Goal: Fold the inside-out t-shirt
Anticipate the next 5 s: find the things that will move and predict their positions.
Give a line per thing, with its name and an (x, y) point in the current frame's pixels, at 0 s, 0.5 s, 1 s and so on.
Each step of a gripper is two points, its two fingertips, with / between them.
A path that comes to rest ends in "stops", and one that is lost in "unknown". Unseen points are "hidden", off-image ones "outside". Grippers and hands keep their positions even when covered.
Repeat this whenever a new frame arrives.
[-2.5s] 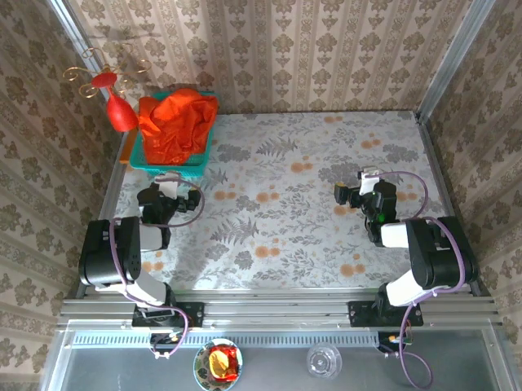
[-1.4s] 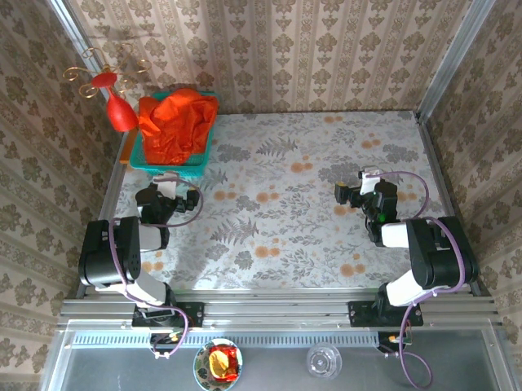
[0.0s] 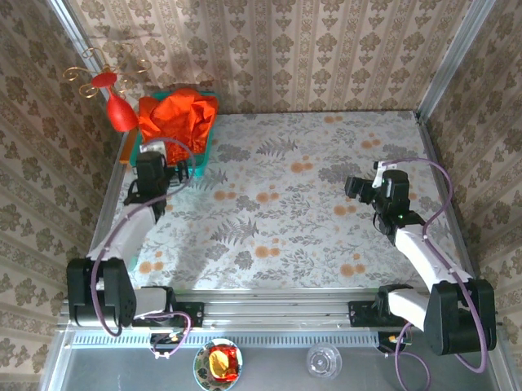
orange t-shirt: (175, 125) (175, 125) (175, 125) (175, 125) (184, 124) (192, 123) (235, 134) (287, 194) (295, 206) (297, 207) (304, 207)
robot's left gripper: (148, 167)/(178, 163) (151, 149)/(176, 145) (168, 150)/(180, 148) (174, 144)/(177, 144) (173, 133)/(173, 133) (186, 85)/(186, 85) (264, 68)/(265, 68) (299, 147)/(308, 151) (249, 196)/(259, 197) (251, 213)/(259, 213) (275, 228)/(283, 228)
robot's right gripper: (352, 179)/(379, 182) (351, 179)/(378, 183) (351, 178)/(378, 181) (350, 178)/(377, 181) (348, 172)/(375, 174) (349, 168)/(376, 170) (351, 164)/(378, 167) (356, 173)/(381, 178) (334, 191)/(352, 194) (311, 212)/(328, 214) (336, 208)/(353, 214)

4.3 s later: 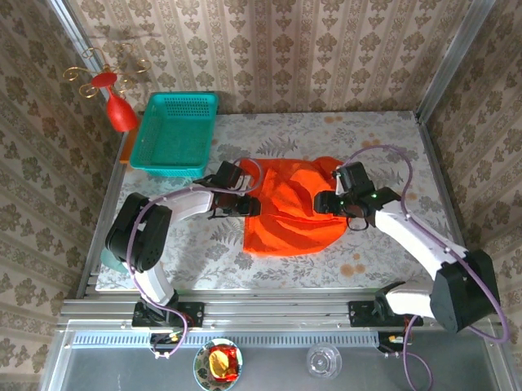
orange t-shirt: (295, 206) (299, 208) (312, 207) (312, 206) (311, 203) (313, 199) (326, 195) (330, 196) (331, 196) (330, 195) (320, 175)
robot's left gripper: (249, 211)/(258, 211) (259, 221)/(266, 220) (269, 223)/(276, 222) (239, 210)/(246, 208) (236, 214)/(244, 213) (235, 196)/(244, 195) (255, 192)/(267, 199) (264, 201)/(275, 212) (257, 207)/(267, 220) (257, 208)/(257, 209) (247, 154)/(247, 154)
robot's right gripper: (318, 204)/(335, 206) (323, 215)/(340, 220) (328, 199)/(345, 203) (283, 220)/(300, 217) (287, 224)/(288, 224) (319, 191)/(319, 191) (370, 188)/(370, 188) (377, 190)/(377, 190) (378, 191)/(378, 191) (384, 190)/(384, 190) (388, 178)/(388, 178)

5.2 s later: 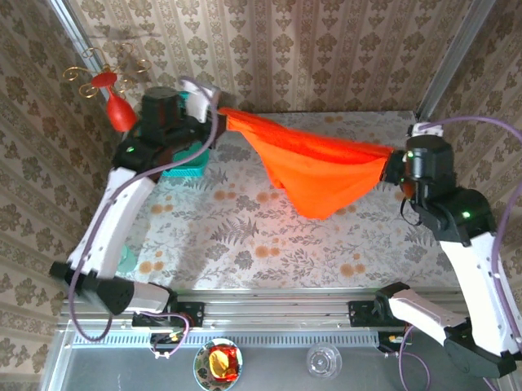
orange t-shirt: (314, 163) (287, 152) (284, 121) (285, 71) (297, 149) (301, 181) (301, 181) (300, 181) (297, 181) stops
robot's left gripper: (227, 118)/(227, 118) (174, 97)/(174, 97) (203, 78)/(203, 78) (196, 43)/(196, 43) (234, 199)/(234, 199) (236, 219)/(236, 219) (236, 215)/(237, 215) (235, 212)/(235, 212) (229, 209)/(229, 209) stops
robot's right gripper: (400, 154)/(400, 154) (454, 124)/(455, 124) (395, 99)/(395, 99) (413, 71)/(414, 71) (368, 210)/(369, 211) (341, 219)/(352, 222) (283, 228)/(296, 218) (259, 223)/(270, 211) (304, 215)/(316, 207) (323, 208)/(324, 208) (297, 225)/(310, 215)

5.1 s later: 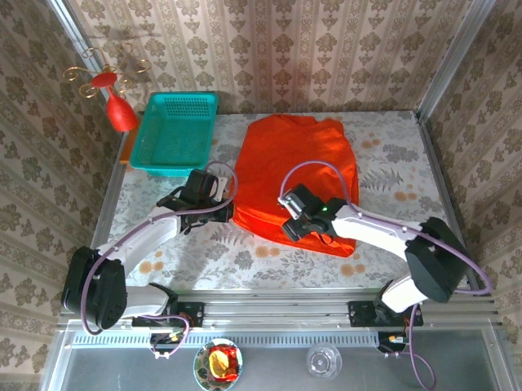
robot's left gripper: (231, 210)/(232, 210) (231, 210)/(231, 210) (230, 209)/(230, 209) (229, 208)/(229, 208) (230, 208)/(242, 213) (275, 205)/(283, 222) (287, 198)/(295, 218) (294, 206)/(294, 206) (298, 185)/(298, 186) (300, 180)/(300, 180) (294, 179)/(294, 179)
robot's right gripper: (291, 228)/(307, 215) (256, 222)/(275, 202) (288, 213)/(302, 199) (310, 211)/(312, 209) (309, 216)/(309, 216) (303, 217)/(303, 217) (302, 216)/(302, 216) (307, 212)/(307, 212) (314, 216)/(322, 214) (278, 248)/(284, 245) (275, 219)/(280, 218)

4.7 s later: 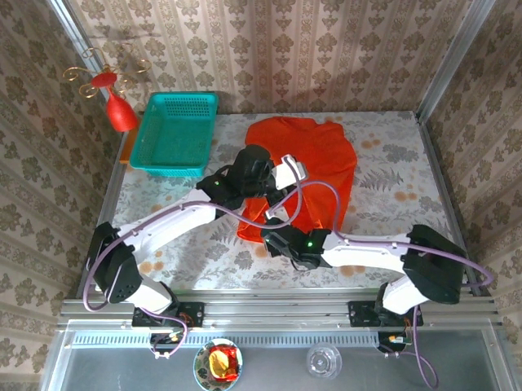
orange t-shirt: (297, 184) (295, 186) (296, 186) (297, 187) (299, 187) (290, 204) (288, 204) (277, 194) (273, 202) (274, 185) (278, 194)
robot's left gripper: (299, 182)/(299, 183) (297, 181)/(298, 181) (311, 192)/(311, 192) (310, 194)/(310, 195) (279, 161)/(279, 161) (256, 162)/(256, 162) (226, 186)/(226, 186) (194, 191)/(194, 191) (167, 188)/(167, 188) (187, 167)/(187, 167) (191, 191)/(198, 190)
robot's right gripper: (269, 236)/(275, 234) (286, 211)/(292, 210) (280, 185)/(294, 186) (269, 188)/(292, 184) (293, 203)/(294, 203) (288, 212)/(288, 212) (297, 196)/(297, 196) (338, 167)/(338, 168) (374, 195)/(374, 195) (353, 174)/(353, 174) (351, 193)/(361, 198)

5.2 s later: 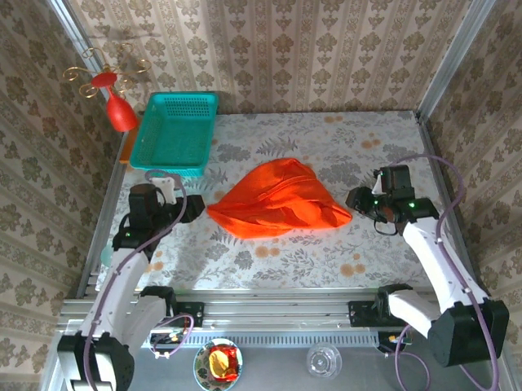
orange t-shirt: (280, 202) (280, 202) (280, 202) (283, 199) (288, 190) (281, 178) (282, 216) (282, 216) (282, 214) (281, 211) (281, 206)
robot's left gripper: (193, 200)/(203, 199) (248, 176)/(258, 181) (282, 173)/(289, 185) (286, 182)/(289, 187) (270, 152)/(270, 152) (197, 129)/(197, 129) (219, 196)/(219, 196) (220, 191)/(220, 191) (220, 191)/(220, 191) (219, 191)/(219, 191) (210, 187)/(210, 187)
robot's right gripper: (350, 200)/(362, 205) (312, 200)/(326, 203) (315, 214)/(322, 216) (320, 219)/(320, 219) (338, 205)/(338, 205) (366, 179)/(366, 179) (341, 210)/(352, 212) (291, 230)/(301, 228) (291, 218)/(306, 218) (305, 212)/(307, 212) (317, 189)/(317, 189)

